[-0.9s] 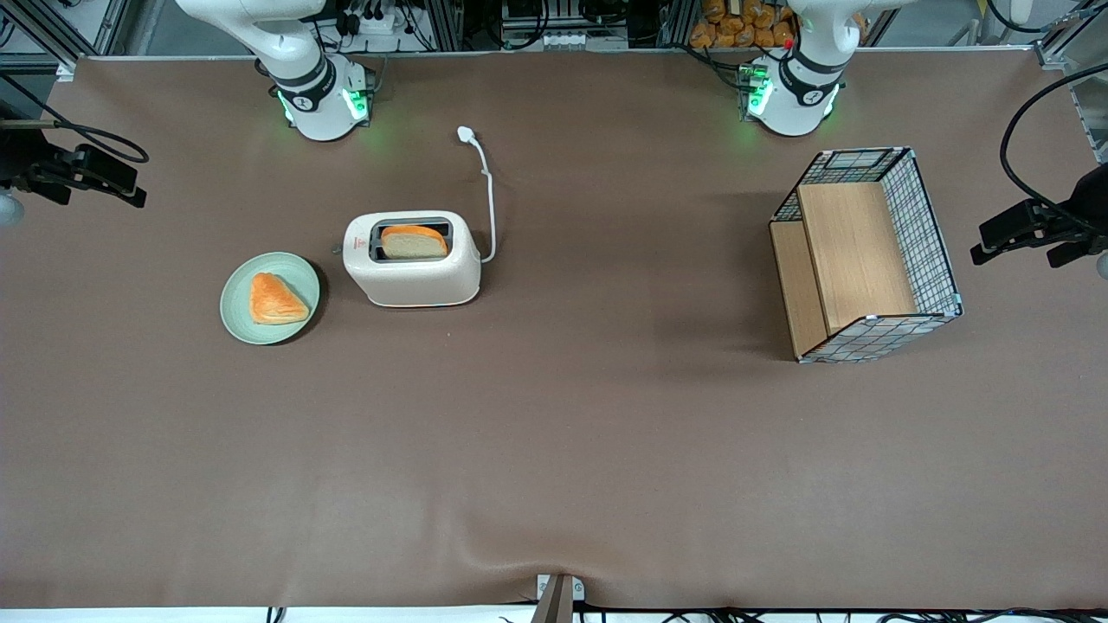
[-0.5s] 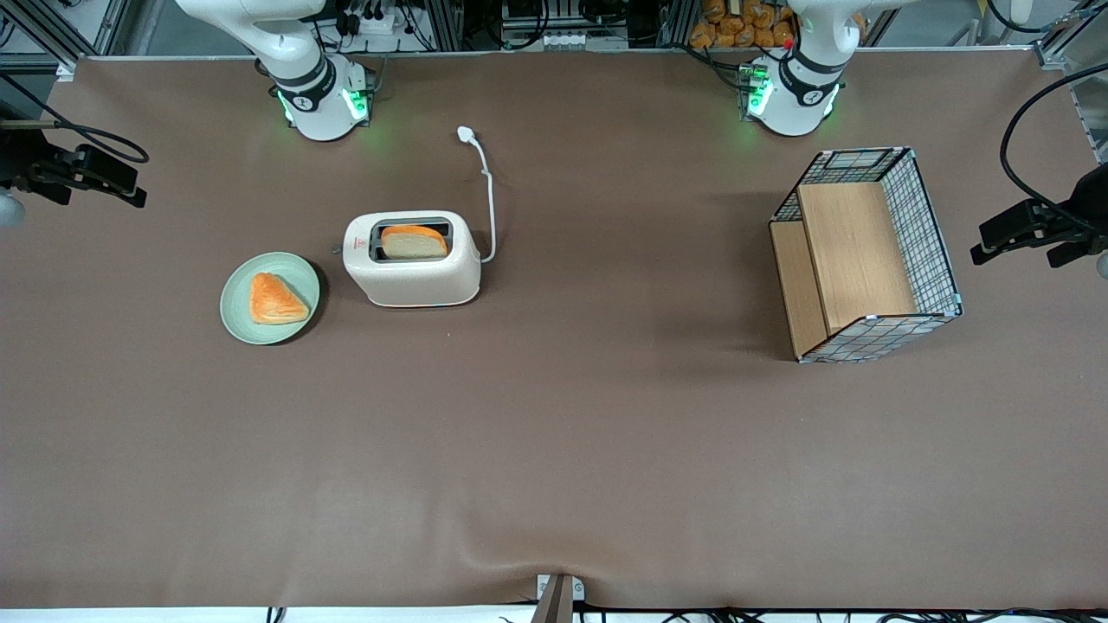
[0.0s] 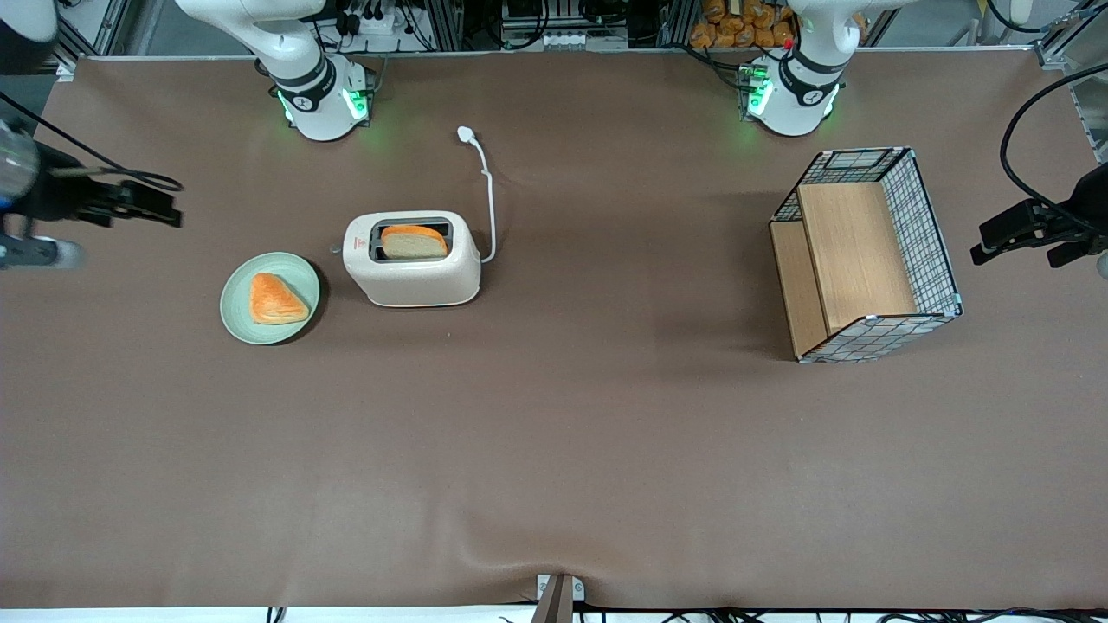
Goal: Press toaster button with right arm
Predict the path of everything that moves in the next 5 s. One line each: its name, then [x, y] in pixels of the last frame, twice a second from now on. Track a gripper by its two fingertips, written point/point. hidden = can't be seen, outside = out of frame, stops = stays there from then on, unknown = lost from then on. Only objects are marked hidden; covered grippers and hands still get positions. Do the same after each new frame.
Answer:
gripper: [115, 220]/[178, 220] [194, 222]/[251, 217] [232, 229]/[282, 225] [253, 230]/[298, 230] [287, 227]/[299, 227] [315, 238]/[317, 238] [327, 245]/[330, 245] [335, 245]/[338, 245] [339, 251]/[341, 252] stops

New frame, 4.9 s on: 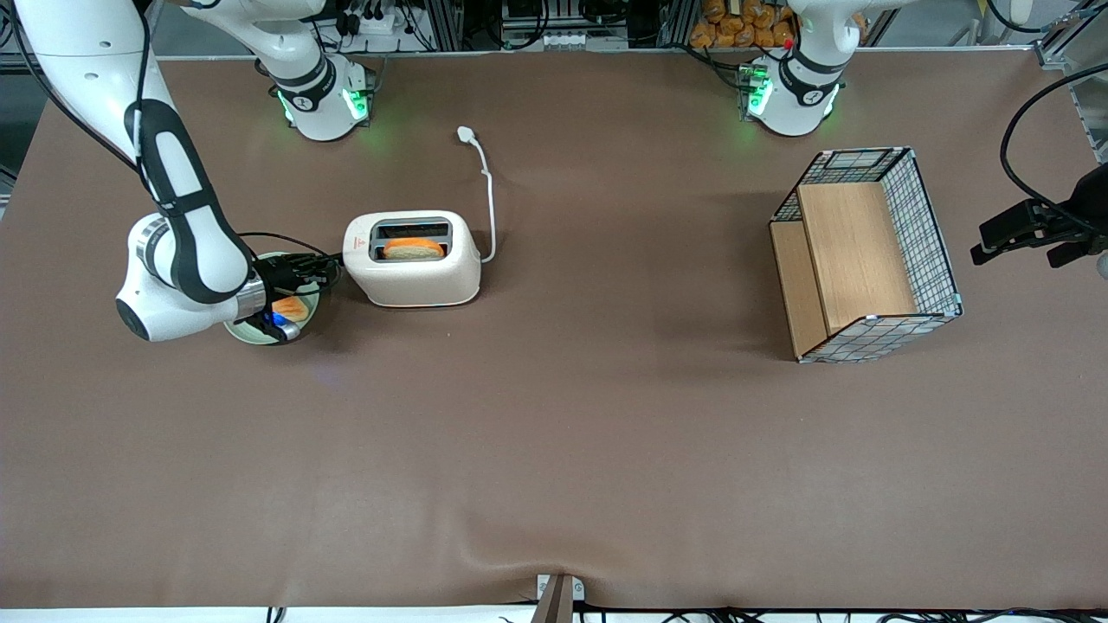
gripper: [344, 257]/[346, 258] [343, 258]/[346, 259] [323, 279]/[330, 282] [239, 302]/[274, 308] [139, 306]/[193, 308] [83, 264]/[146, 259] [83, 235]/[148, 233] [58, 225]/[128, 224] stops

